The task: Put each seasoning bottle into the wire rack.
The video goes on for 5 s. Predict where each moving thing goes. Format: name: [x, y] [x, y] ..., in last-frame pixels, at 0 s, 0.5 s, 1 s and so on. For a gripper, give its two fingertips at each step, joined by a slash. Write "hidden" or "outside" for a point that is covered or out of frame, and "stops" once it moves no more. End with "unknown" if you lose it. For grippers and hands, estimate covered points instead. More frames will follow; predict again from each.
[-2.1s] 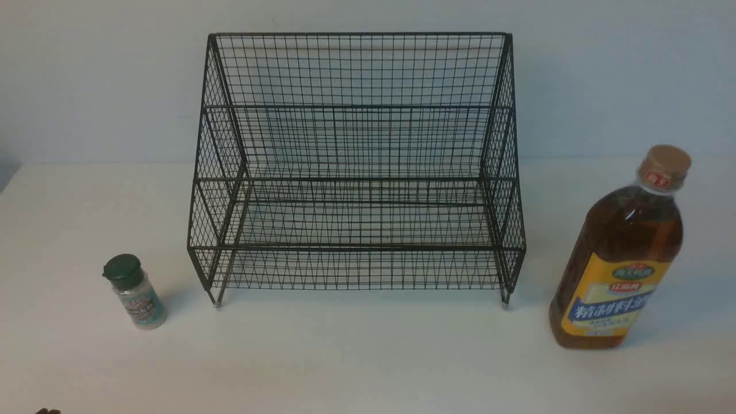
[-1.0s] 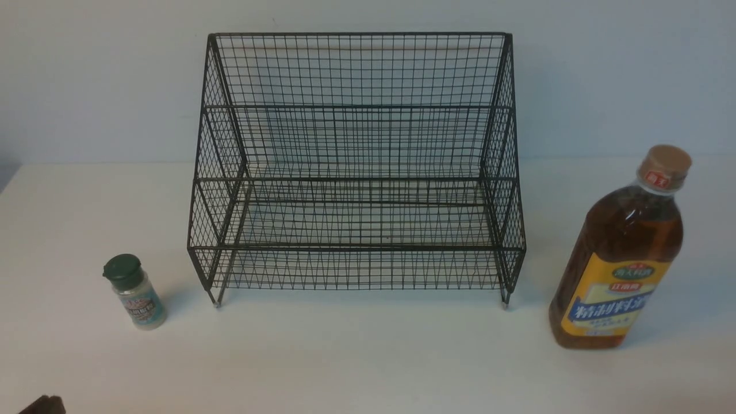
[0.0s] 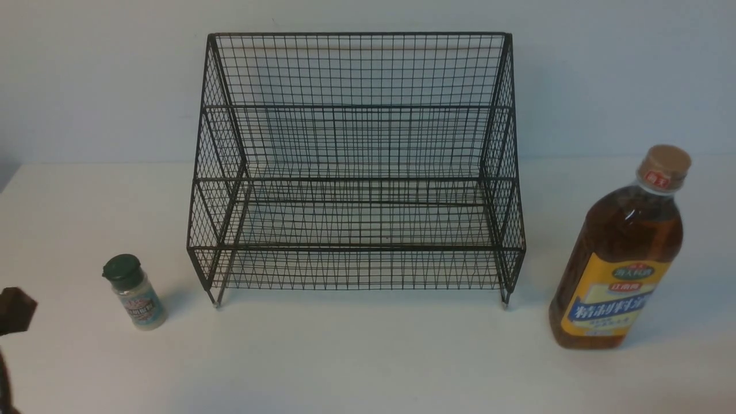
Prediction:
small green-capped spice shaker: [136, 292] [136, 292] [136, 292] [136, 292] [136, 292] [136, 292] hidden [81, 243] [144, 199] [246, 179] [270, 189]
left gripper: [10, 292]/[29, 299] [48, 221]/[97, 275] [76, 243]/[131, 280] [96, 274]/[157, 303] [107, 275]/[166, 300] [110, 273]/[157, 293] [77, 261]/[123, 285] [72, 213]/[107, 249] [156, 158]/[170, 209] [265, 144]/[277, 189] [287, 157]/[300, 198]

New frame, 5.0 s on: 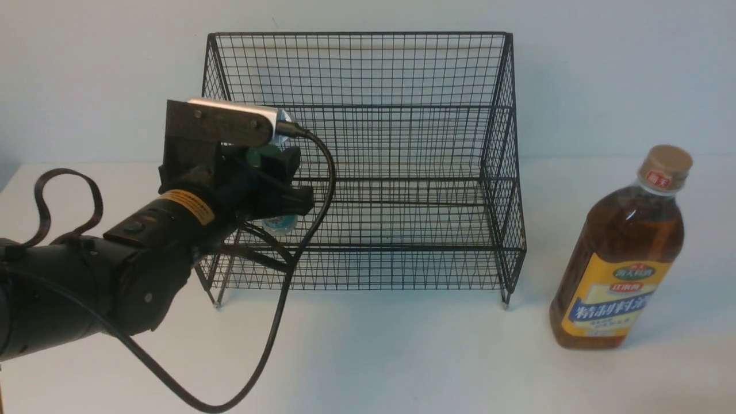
small green-capped spice shaker: [271, 190] [290, 219] [294, 236] [294, 241] stops
left gripper: [289, 158]/[301, 199] [307, 192]/[314, 231] [311, 210]/[319, 244] [288, 194]/[314, 230] [211, 167]/[247, 222] [115, 167]/[103, 259] [0, 251]/[14, 297] outside outside outside outside
right gripper: outside outside outside outside outside outside outside outside outside [695, 260]/[698, 174] [664, 158]/[720, 143]

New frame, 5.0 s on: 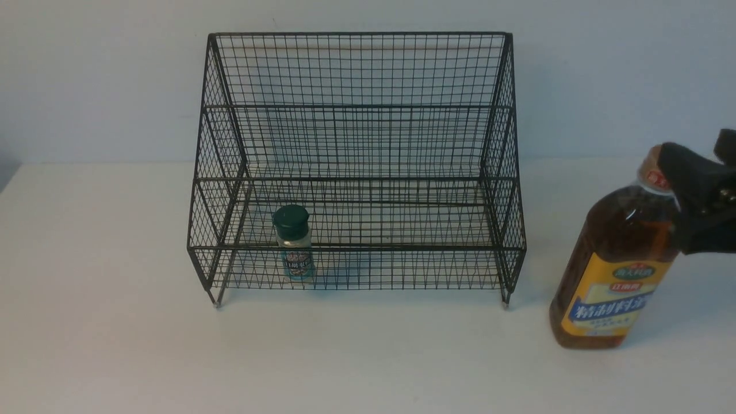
large cooking wine bottle with yellow label: [620, 253] [622, 251] [631, 227] [588, 169] [507, 98] [453, 58] [465, 70] [457, 124] [450, 141] [434, 143] [432, 143]
right gripper: [664, 158]/[720, 143] [629, 167]/[692, 154] [625, 144]/[680, 131] [580, 89]/[629, 79] [499, 34]/[538, 29] [440, 0]/[473, 0] [447, 6]/[478, 1] [435, 38]/[462, 12] [437, 50]/[460, 24] [437, 10]/[451, 0] outside

